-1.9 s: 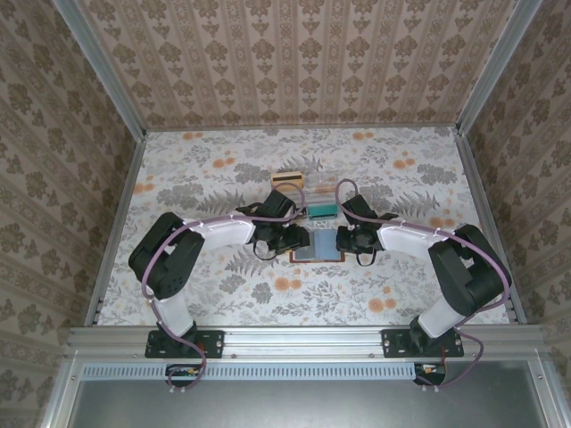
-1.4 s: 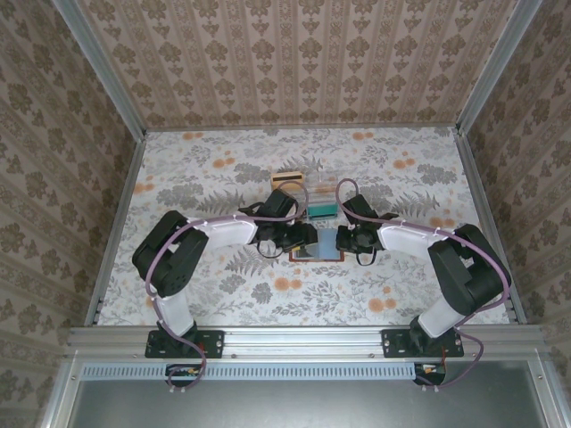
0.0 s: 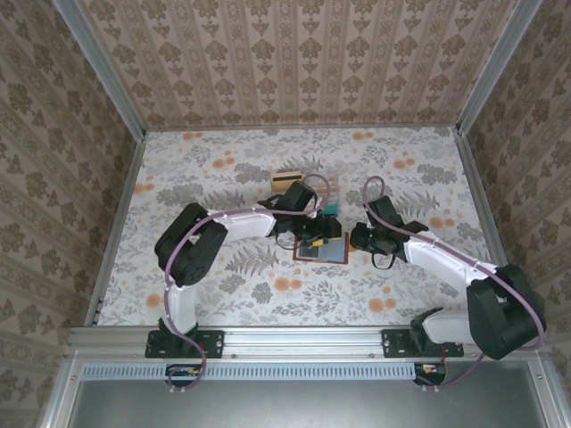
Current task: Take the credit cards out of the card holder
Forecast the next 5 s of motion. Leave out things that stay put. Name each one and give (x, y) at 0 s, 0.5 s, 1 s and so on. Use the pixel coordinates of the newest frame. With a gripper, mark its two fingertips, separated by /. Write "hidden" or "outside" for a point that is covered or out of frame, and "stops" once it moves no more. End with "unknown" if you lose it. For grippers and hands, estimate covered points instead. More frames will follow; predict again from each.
black credit card: (309, 244) (309, 244) (309, 244) (309, 244) (309, 244) (316, 241) (317, 242) (321, 243) (329, 242) (338, 233) (318, 209)
robot's left gripper: (327, 242)/(340, 237) (321, 238)/(332, 235) (299, 242)/(299, 242) (298, 246)/(298, 246) (299, 247)/(299, 246) (298, 247)/(298, 247) (298, 247)/(298, 247) (298, 247)/(298, 247) (297, 248)/(297, 248) (289, 243)/(295, 242) (246, 230)/(269, 219)
robot's right gripper: (354, 239)/(359, 240) (351, 239)/(357, 240) (323, 236)/(327, 237) (319, 244)/(322, 245) (316, 244)/(320, 246) (324, 240)/(325, 241) (322, 241)/(327, 243) (320, 241)/(321, 242) (338, 243)/(338, 243) (346, 229)/(346, 229) (319, 208)/(320, 208)

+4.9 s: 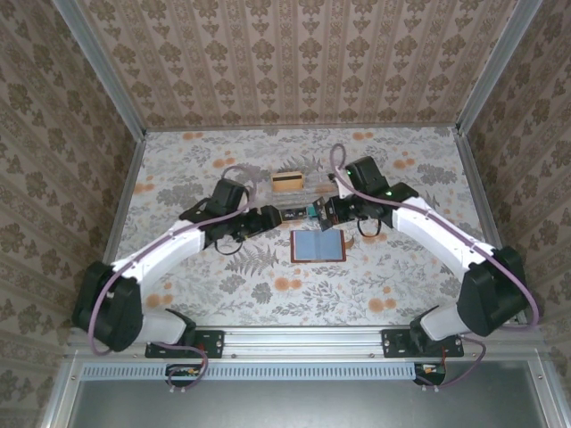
black credit card: (323, 214) (300, 191) hidden (302, 222) (301, 222) (300, 222) (299, 222) stops
robot's left gripper: (258, 230)/(278, 222) (217, 233)/(240, 217) (206, 243)/(229, 226) (203, 245)/(226, 227) (201, 247)/(224, 229) stops
robot's right gripper: (327, 212)/(327, 212) (299, 188)/(300, 188) (296, 206)/(296, 205) (294, 215)/(294, 215) (291, 215)/(291, 214) (290, 213)/(290, 213) (290, 212)/(289, 211) (292, 215)/(292, 214) stops

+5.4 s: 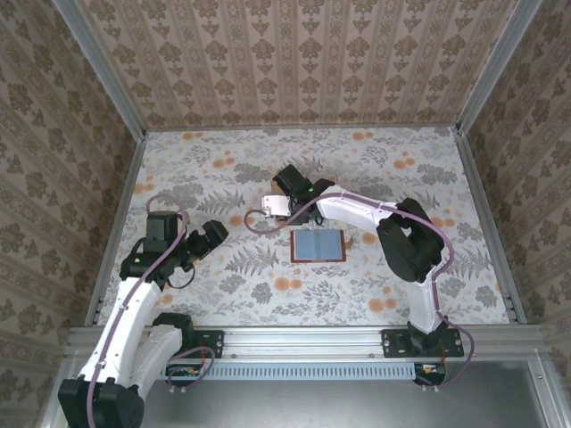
robot's left gripper: (201, 252)/(223, 233) (202, 251)/(223, 231) (206, 247)/(227, 228) (244, 242)/(256, 234) (293, 234)/(293, 234) (299, 246)/(299, 246) (306, 248)/(306, 248) (277, 219)/(298, 215) (175, 207)/(210, 199) (142, 231)/(173, 221) (162, 207)/(193, 202)
robot's right gripper: (292, 214)/(291, 204) (291, 207)/(291, 197) (295, 204)/(298, 193) (326, 214)/(326, 213) (336, 244)/(337, 244) (335, 245)/(336, 245) (333, 245)/(334, 245) (336, 227)/(347, 227) (367, 199)/(402, 201) (389, 191)/(422, 195) (390, 197)/(421, 201)

